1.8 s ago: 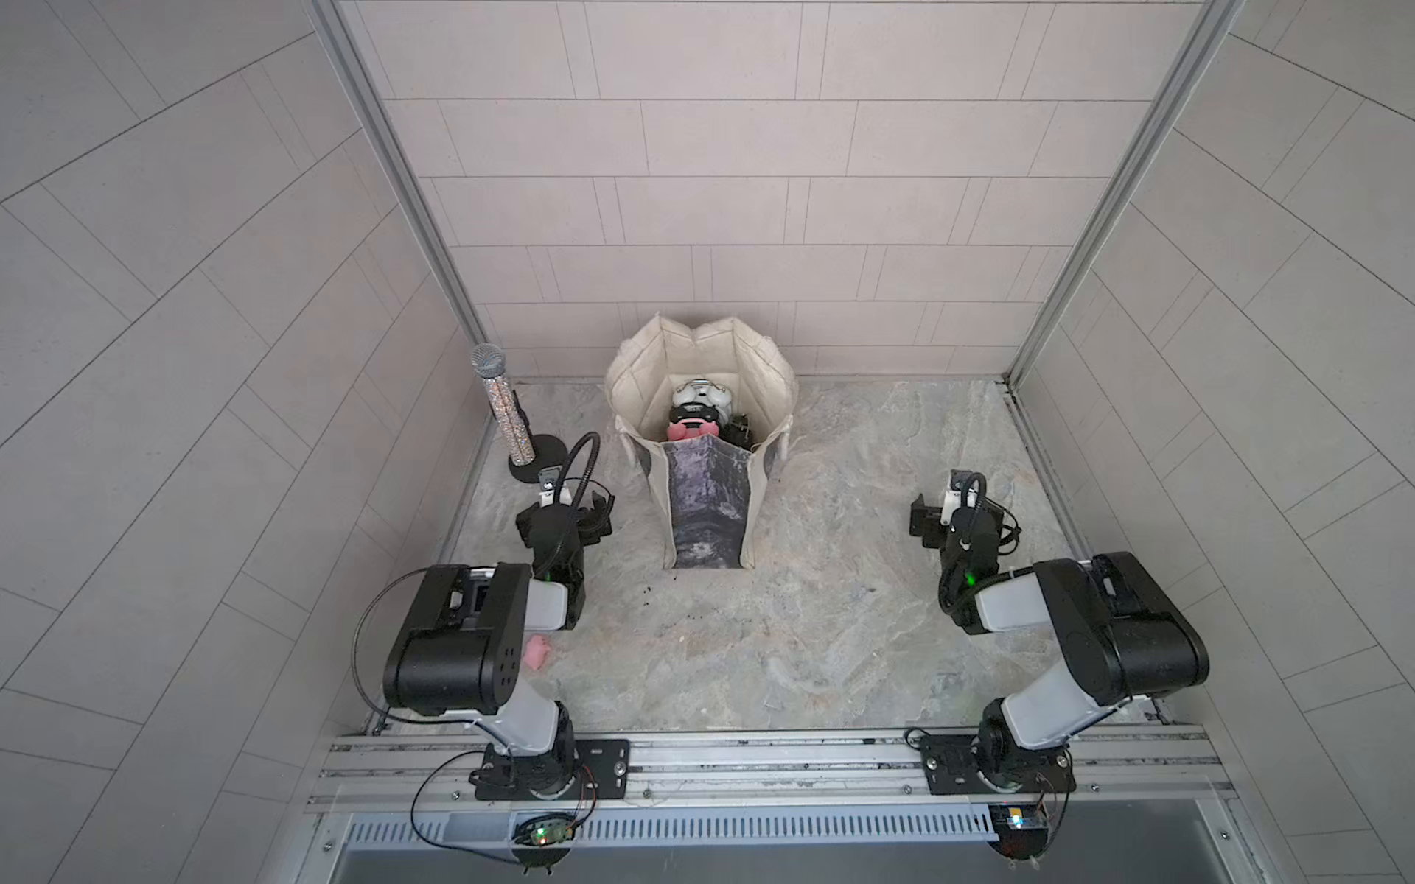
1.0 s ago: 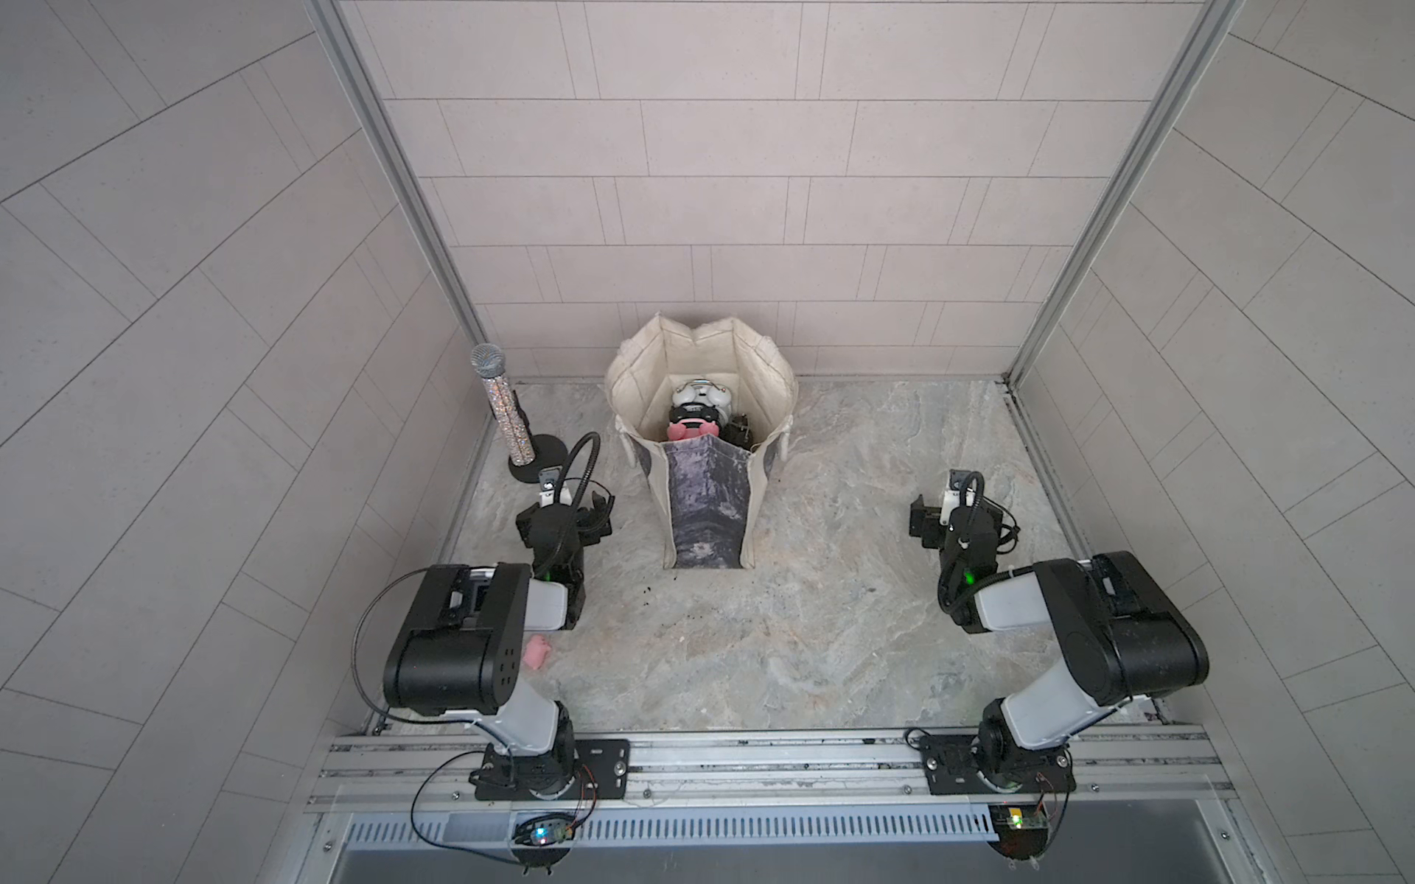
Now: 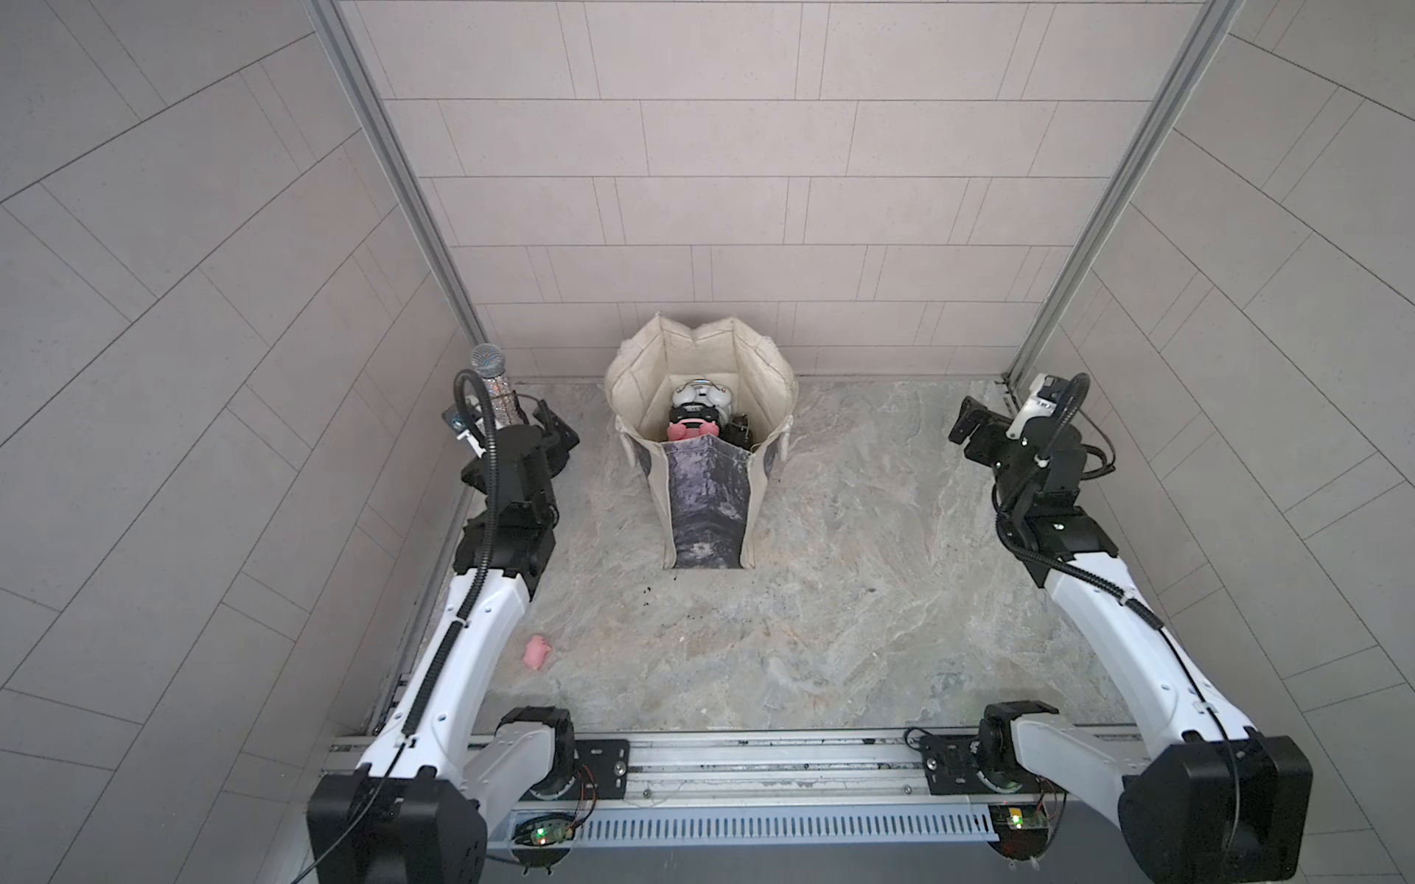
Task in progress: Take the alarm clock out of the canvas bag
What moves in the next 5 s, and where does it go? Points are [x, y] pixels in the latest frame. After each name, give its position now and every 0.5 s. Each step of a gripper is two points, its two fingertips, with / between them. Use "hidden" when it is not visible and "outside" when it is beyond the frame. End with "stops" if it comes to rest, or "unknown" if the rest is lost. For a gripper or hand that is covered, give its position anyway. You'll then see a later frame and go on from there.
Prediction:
cream canvas bag: [703, 438] [703, 438] [703, 438] [707, 436] [712, 434] [723, 451] [734, 489] [730, 508] [730, 511] [730, 515] [732, 533]
pink twin-bell alarm clock: [692, 435] [692, 435] [692, 435] [694, 437] [695, 439] [701, 449] [711, 467] [717, 477] [719, 480] [721, 484] [730, 491]
left gripper: [539, 400]/[577, 438] [588, 362]/[610, 402] [626, 396]/[639, 429] [633, 402]/[643, 425] [641, 407]/[648, 422] [657, 413]/[661, 422] [680, 425]/[681, 434] [689, 441]/[689, 450] [693, 445]/[693, 453] [696, 449]/[696, 455] [712, 460]/[712, 466]
right gripper: [966, 398]/[953, 438] [887, 391]/[906, 429] [811, 424]/[838, 453] [801, 418]/[820, 439] [791, 411]/[802, 424] [802, 426]/[808, 435] [823, 475]/[842, 495] [804, 519]/[842, 557] [776, 558]/[815, 596] [747, 597]/[787, 634] [743, 541]/[776, 577]

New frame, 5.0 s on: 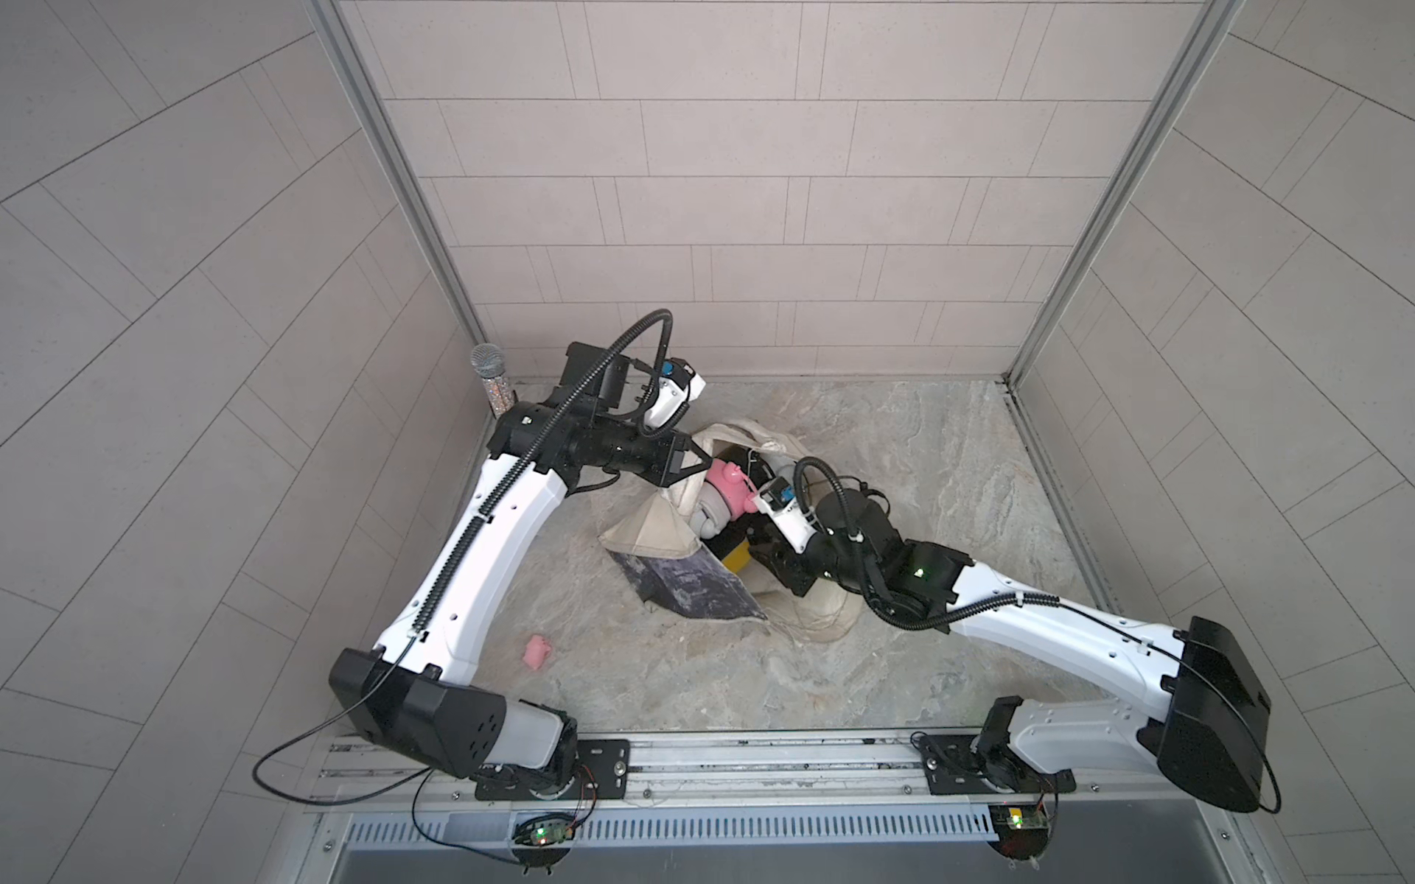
right gripper: [743, 541]/[776, 577] [747, 533]/[774, 561] [745, 524]/[772, 550] [766, 544]/[786, 571] [766, 544]/[787, 569] [754, 529]/[781, 553] [743, 522]/[771, 545] [735, 518]/[760, 540] [729, 514]/[752, 536] [757, 504]/[768, 531] [775, 505]/[779, 535]

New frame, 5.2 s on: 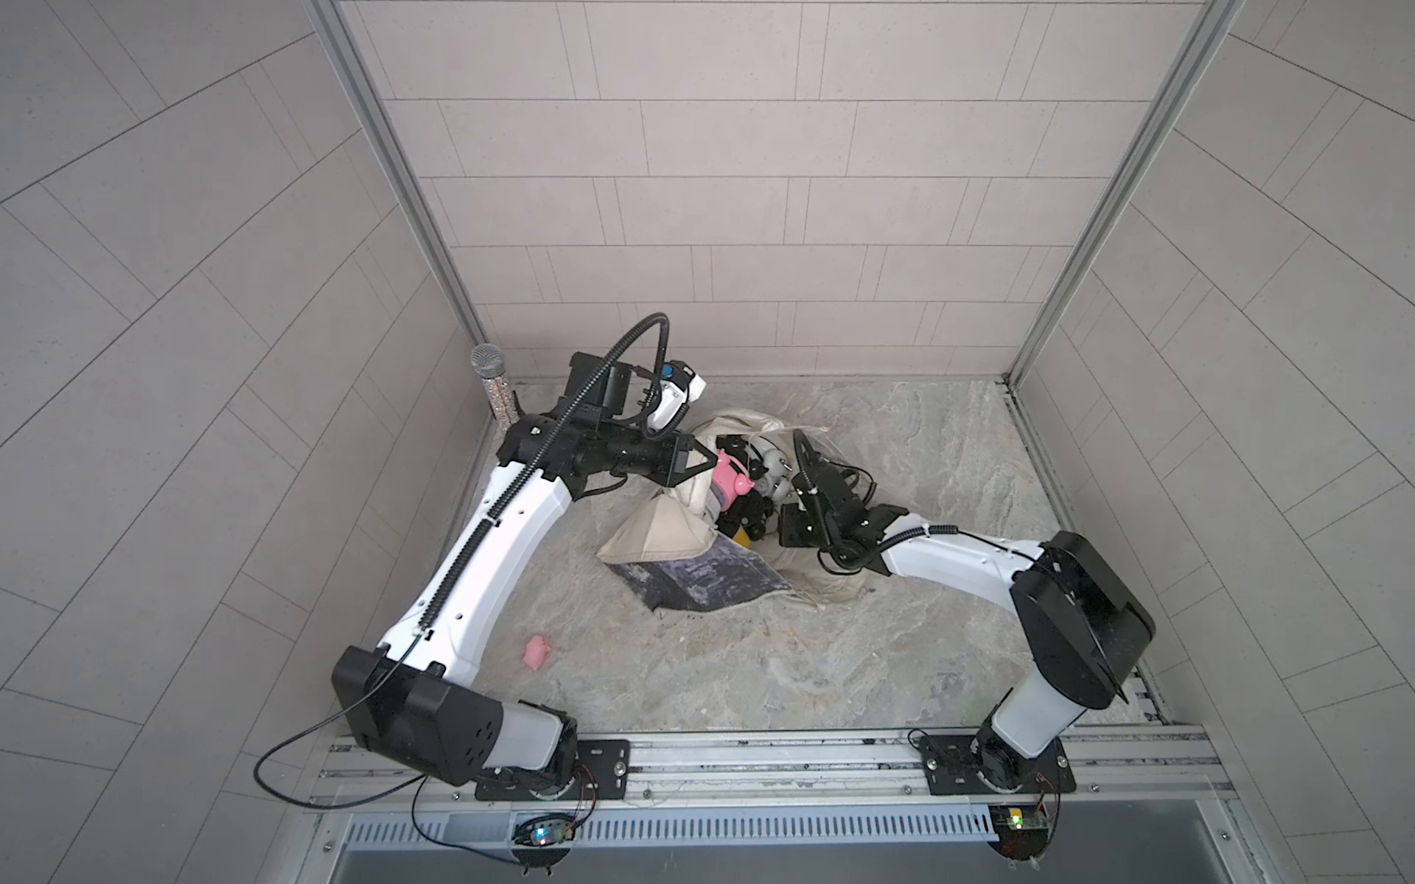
pink twin-bell alarm clock: [725, 480] [727, 480] [725, 483] [725, 486] [727, 486] [770, 493] [818, 465] [868, 436] [929, 437] [917, 460] [919, 469]
left gripper: [719, 460]/[719, 466] [721, 462]/[721, 469] [721, 464]/[721, 470] [721, 464]/[721, 471] [721, 464]/[721, 471] [716, 450]/[716, 457] [708, 437]/[708, 444] stops
right gripper: [776, 511]/[781, 541] [761, 499]/[776, 526] [735, 474]/[751, 506] [728, 475]/[740, 490] [732, 475]/[741, 488] [786, 480]/[793, 491] [847, 457]/[854, 468] [903, 434]/[909, 446] [948, 431]/[950, 444] [938, 455]/[944, 464] [943, 471]/[949, 480]

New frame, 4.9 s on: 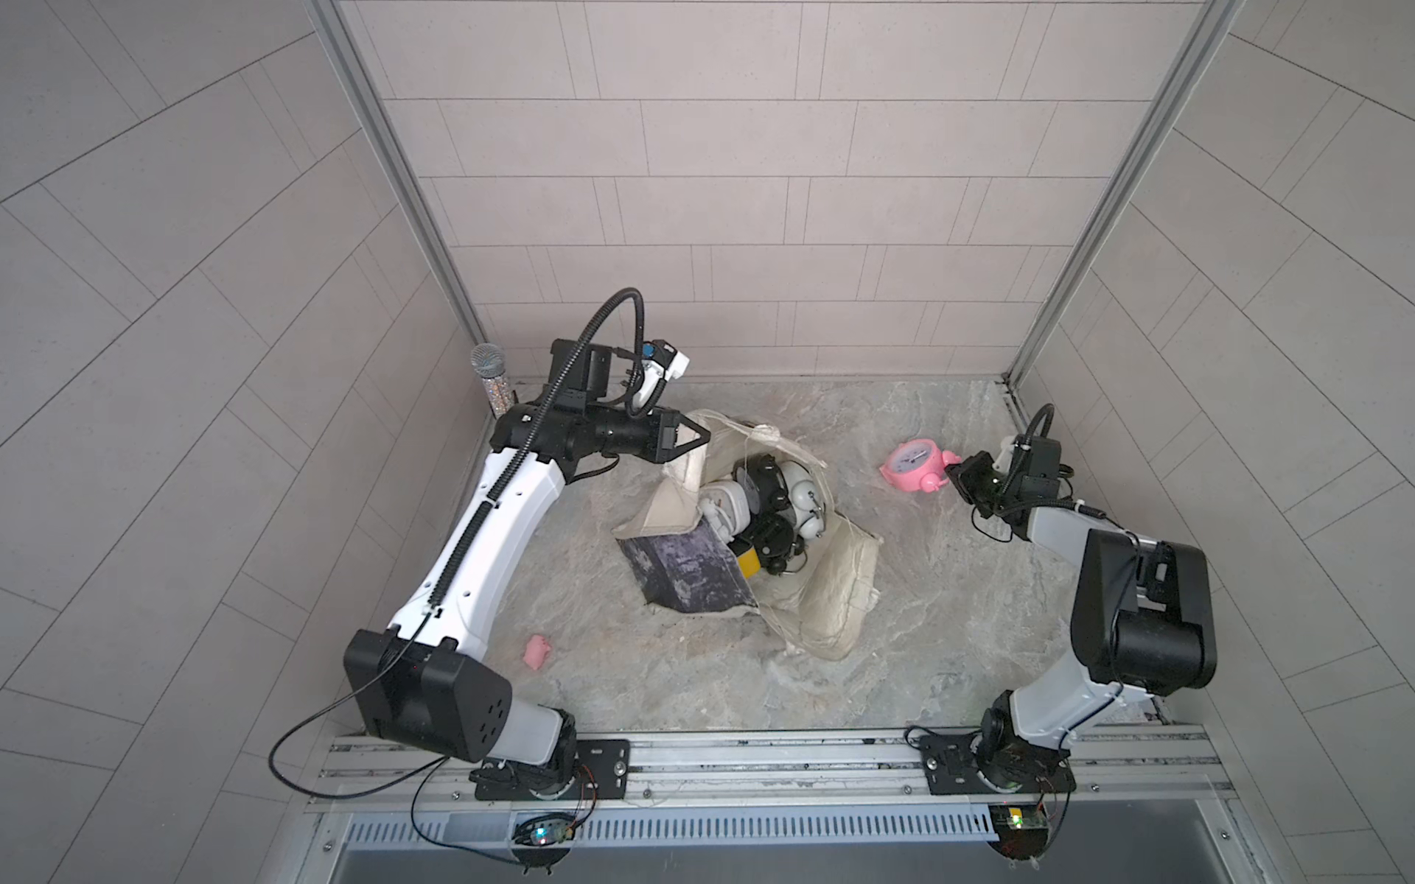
right gripper: [944, 466]/[948, 475] [942, 484]/[951, 495] [947, 461]/[965, 488] [882, 413]/[884, 430] [770, 487]/[764, 509] [737, 521]/[743, 549] [730, 510]/[741, 549] [720, 503]/[733, 548] [713, 505]/[732, 546] [715, 505]/[733, 543] [727, 501]/[744, 539]

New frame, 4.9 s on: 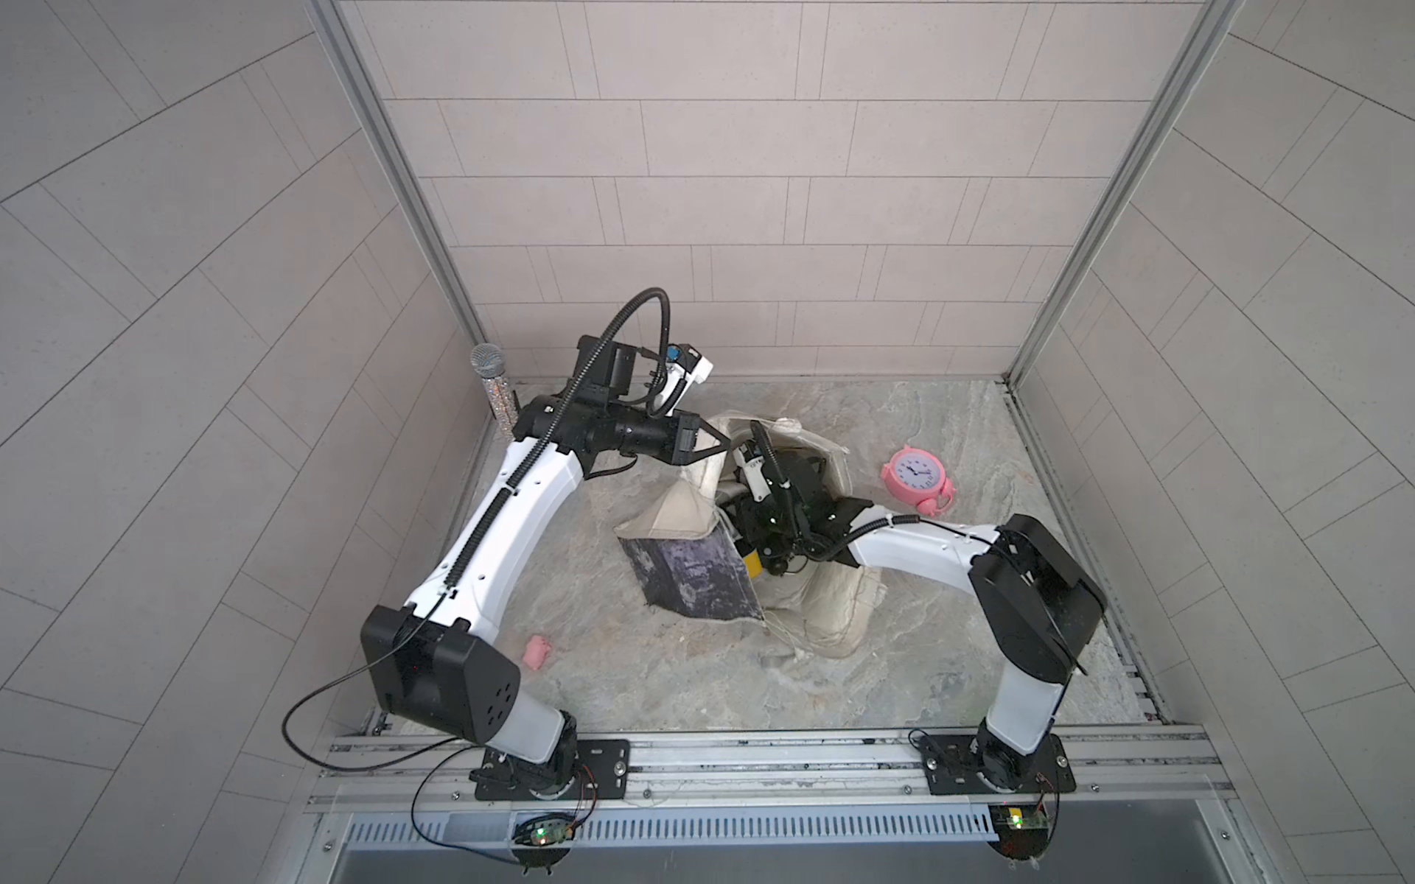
white square alarm clock: [734, 515] [758, 502] [821, 462] [885, 423] [938, 406] [940, 473] [928, 516] [922, 528] stops
right gripper: [721, 502]/[738, 541] [754, 497]/[767, 530] [819, 456]/[834, 491] [883, 415]/[901, 451] [938, 397]/[957, 433] [940, 462]/[958, 492] [927, 505]/[947, 533] [920, 517]/[942, 544] [923, 513]/[944, 540] [925, 514]/[948, 542] [926, 515]/[954, 547]

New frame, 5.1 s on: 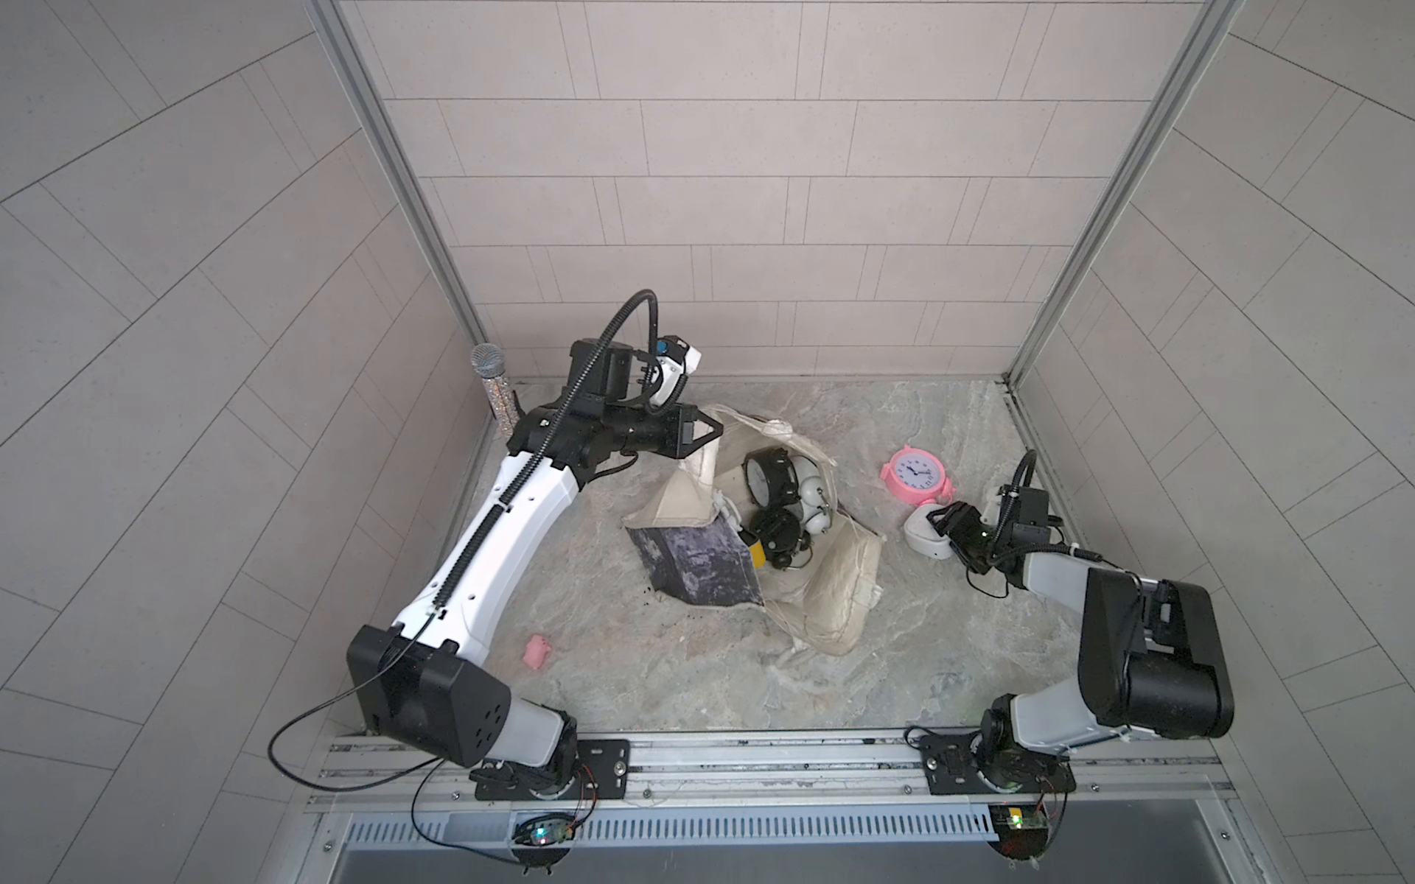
right gripper: [926, 515]/[955, 548] [900, 488]/[930, 528] [873, 461]/[905, 507] [827, 460]/[864, 513] [754, 544]/[789, 588] [747, 530]/[778, 572] [750, 526]/[776, 564] [765, 533]/[792, 570] [763, 528]/[783, 564] [781, 525]/[791, 559] [792, 524]/[796, 557]

